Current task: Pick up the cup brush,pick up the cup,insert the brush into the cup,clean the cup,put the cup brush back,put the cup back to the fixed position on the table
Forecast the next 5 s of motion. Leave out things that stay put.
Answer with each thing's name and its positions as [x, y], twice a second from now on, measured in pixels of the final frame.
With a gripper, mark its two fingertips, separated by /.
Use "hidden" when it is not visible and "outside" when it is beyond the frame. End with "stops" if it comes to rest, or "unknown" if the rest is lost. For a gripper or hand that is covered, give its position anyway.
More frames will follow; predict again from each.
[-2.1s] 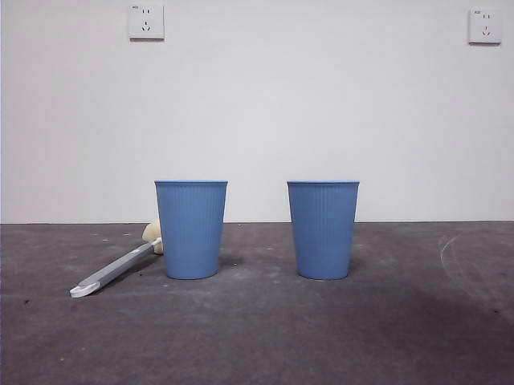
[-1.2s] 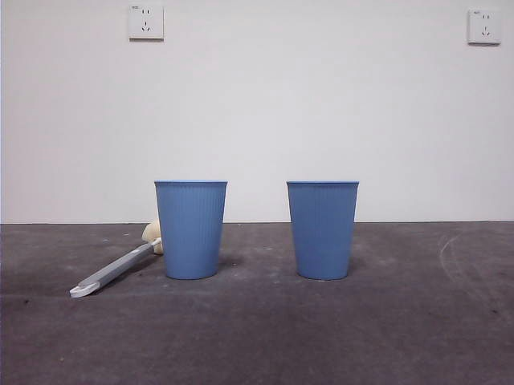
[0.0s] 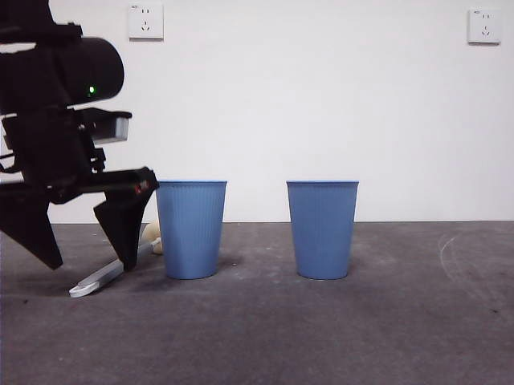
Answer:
cup brush with cream sponge head and grey handle: [129, 258] [129, 258] [129, 258] [125, 252] [98, 159] [62, 57] [53, 45] [53, 47] [53, 50] [57, 59] [81, 95]
blue ribbed plastic cup: [323, 229] [323, 229] [323, 229] [323, 229] [323, 229] [323, 229] [323, 229] [323, 228] [325, 223] [333, 189] [396, 170]
left gripper: [58, 267]/[129, 269] [63, 282]/[126, 285] [75, 286]/[102, 287] [73, 277]/[91, 281] [34, 178]/[53, 180] outside outside outside outside outside outside
right gripper: outside outside outside outside outside [391, 137]/[452, 171] [322, 208]/[389, 216] [292, 248]/[356, 253] [293, 240]/[342, 245] [304, 214]/[356, 215] [400, 212]/[430, 192]

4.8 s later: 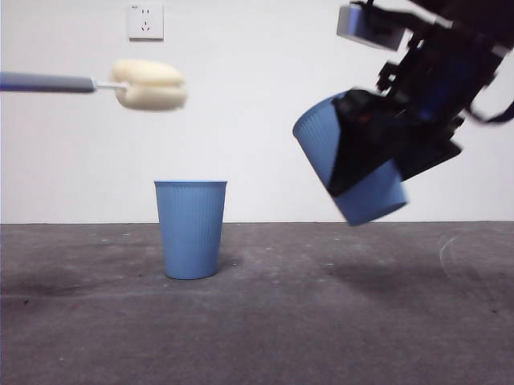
cup brush with cream sponge head and grey handle: [58, 83] [109, 109] [147, 141] [195, 163] [228, 192] [202, 204] [156, 189] [162, 179] [197, 193] [214, 210] [187, 202]
blue ribbed plastic cup: [352, 157] [448, 184] [449, 171] [450, 175] [414, 210] [413, 217] [412, 216] [403, 214] [396, 212] [390, 212] [386, 213]
left gripper: outside outside outside [31, 157]/[10, 164] [79, 175]/[59, 182] [30, 188]/[10, 196] [0, 168]/[0, 175] outside [80, 192]/[63, 201] [72, 200]/[54, 208] [25, 188]/[18, 196]
right gripper: [333, 193]/[385, 180] [480, 235]/[482, 207] [486, 228]/[482, 202] [488, 235]/[481, 207] [462, 273]/[435, 239] [465, 278]/[433, 243] [461, 277]/[432, 242] [446, 275]/[422, 240] [437, 274]/[414, 239] [430, 274]/[408, 239] [425, 275]/[404, 239]

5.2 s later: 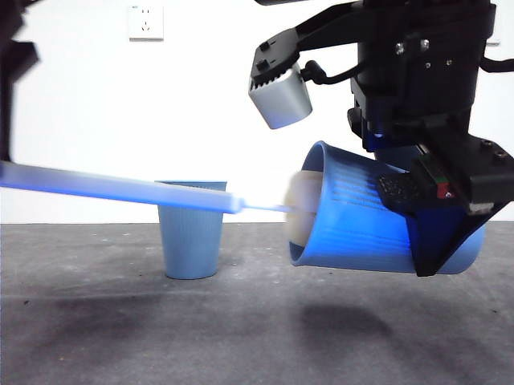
cup brush with cream sponge head and grey handle: [173, 196] [123, 161] [72, 98] [32, 33] [56, 111] [104, 214] [99, 252] [100, 256] stops
blue ribbed plastic cup: [385, 213] [383, 211] [376, 211] [329, 116] [325, 20] hidden hidden hidden hidden [341, 0] [320, 93]
left gripper: [0, 178]/[0, 186] outside outside outside outside [53, 229]/[74, 234] [48, 272]/[68, 276] [51, 279]/[73, 281] [19, 232]/[78, 227] [5, 78]/[58, 34] outside
right gripper: [424, 275]/[403, 239] [421, 274]/[401, 238] [408, 274]/[397, 238] [330, 172]/[372, 138] [296, 54]/[373, 40] outside outside outside outside outside [288, 136]/[341, 138]

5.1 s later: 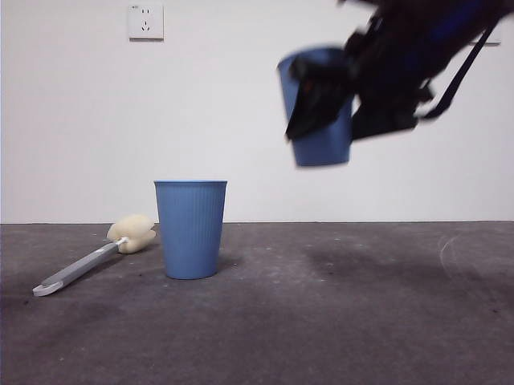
blue ribbed plastic cup: [317, 106] [312, 202] [318, 221] [325, 226] stops
left gripper: outside outside [0, 55]/[5, 9] [0, 65]/[5, 20] [0, 70]/[2, 25] [0, 76]/[1, 32] outside outside outside outside outside
right gripper: [288, 136]/[341, 138] [286, 229]/[337, 224] [293, 248]/[342, 242] [296, 259]/[346, 254] [299, 279]/[360, 270] [354, 213]/[426, 216] outside outside outside outside outside

